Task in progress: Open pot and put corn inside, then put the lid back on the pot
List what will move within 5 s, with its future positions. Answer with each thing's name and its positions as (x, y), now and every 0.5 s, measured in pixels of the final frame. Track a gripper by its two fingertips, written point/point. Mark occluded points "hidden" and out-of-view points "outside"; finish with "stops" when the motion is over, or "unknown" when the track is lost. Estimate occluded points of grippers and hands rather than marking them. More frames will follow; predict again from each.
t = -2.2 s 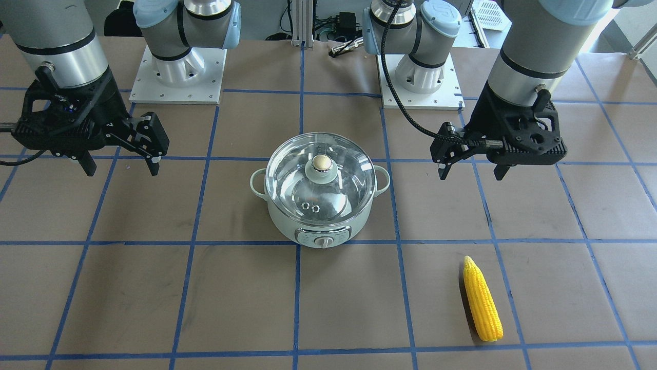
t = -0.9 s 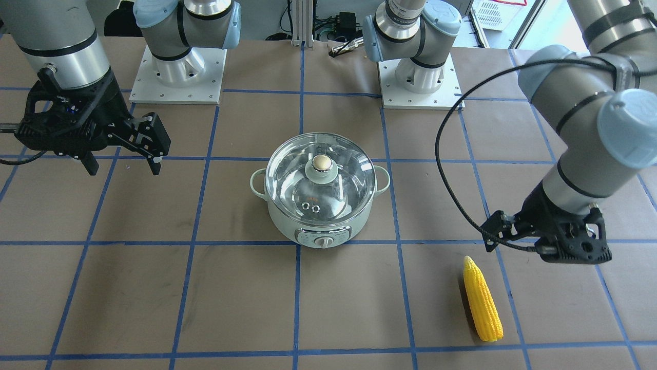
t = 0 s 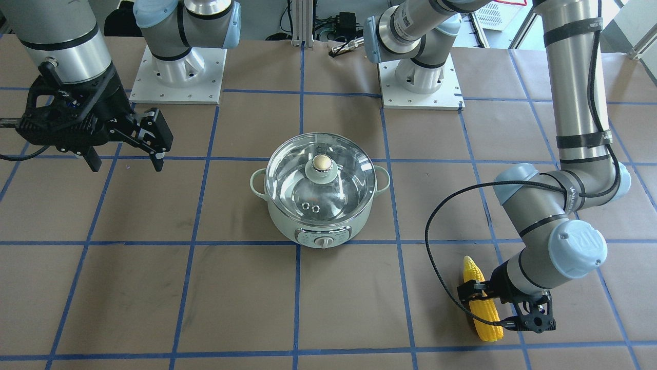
glass pot lid: (320, 177) (320, 177) (320, 177) (320, 177) (320, 177) (320, 177) (318, 181) (287, 187) (224, 195) (162, 204) (148, 205)
yellow corn cob: (481, 300) (496, 283) (511, 266) (522, 250) (528, 239) (534, 228) (525, 225) (487, 217) (419, 202) (351, 187) (330, 184)
robot's left gripper: (499, 300)/(462, 300) (488, 302)/(468, 303) (501, 290)/(483, 290) (528, 241)/(512, 242) (535, 228)/(518, 229) (533, 229)/(516, 230) (531, 227)/(514, 228) (479, 220)/(462, 221) (377, 192)/(361, 193) (341, 174)/(327, 174) (331, 170)/(317, 170)
robot's right gripper: (156, 168)/(98, 166) (200, 166)/(145, 162) (292, 169)/(244, 165) (343, 167)/(299, 165) (345, 169)/(305, 166) (341, 170)/(306, 167) (333, 173)/(310, 172) (301, 170)/(275, 170) (218, 179)/(190, 181) (156, 189)/(127, 193) (153, 189)/(124, 193)

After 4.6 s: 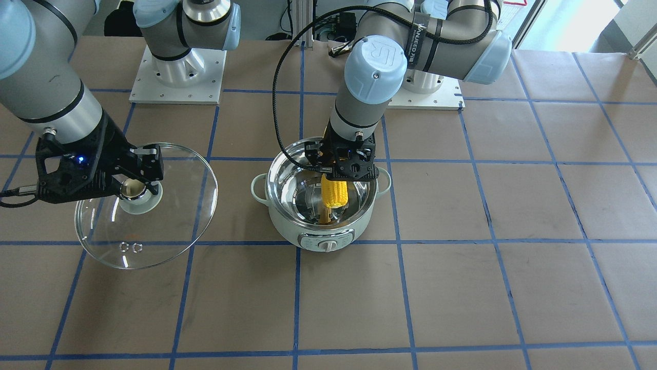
glass pot lid: (146, 206) (149, 204) (155, 203) (166, 200) (183, 197) (241, 192) (299, 187) (320, 184) stops
yellow corn cob: (334, 183) (329, 184) (325, 186) (325, 190) (325, 193) stops
robot's left gripper: (337, 172)/(324, 172) (330, 171)/(317, 170) (334, 173)/(312, 173) (345, 170)/(306, 168) (388, 182)/(344, 181) (447, 193)/(397, 191) (484, 185)/(432, 185) (487, 164)/(434, 165) stops
robot's right gripper: (153, 189)/(124, 193) (153, 189)/(124, 193) (158, 188)/(130, 192) (160, 187)/(131, 191) (190, 184)/(162, 185) (255, 177)/(228, 176) (318, 174)/(294, 173) (339, 171)/(316, 172) (338, 169)/(316, 171) stops

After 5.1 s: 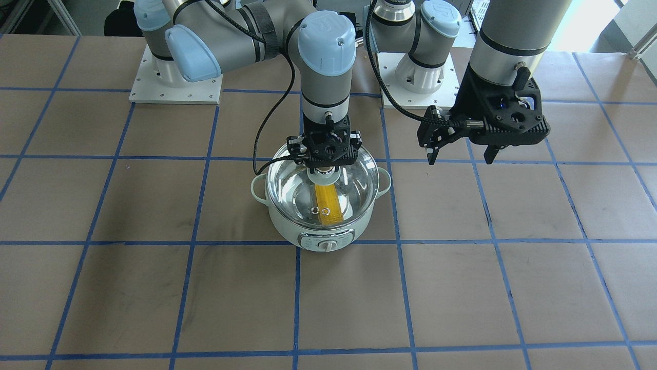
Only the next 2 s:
robot's right gripper: (334, 171)/(312, 172) (334, 171)/(313, 173) (337, 172)/(307, 174) (331, 171)/(287, 174) (221, 147)/(166, 151)

